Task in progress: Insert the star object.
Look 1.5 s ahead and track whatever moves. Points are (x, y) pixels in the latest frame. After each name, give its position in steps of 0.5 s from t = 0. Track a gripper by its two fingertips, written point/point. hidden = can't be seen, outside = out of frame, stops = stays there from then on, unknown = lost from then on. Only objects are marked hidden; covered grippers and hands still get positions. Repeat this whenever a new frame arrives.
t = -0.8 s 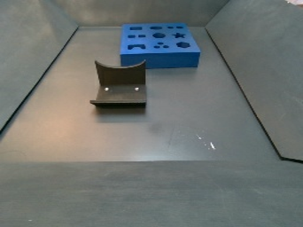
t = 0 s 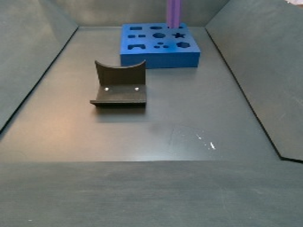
purple star peg: (174, 7) (180, 13) (180, 17) (179, 22)
robot gripper: outside outside (174, 2)/(188, 0) (172, 14)/(187, 10)

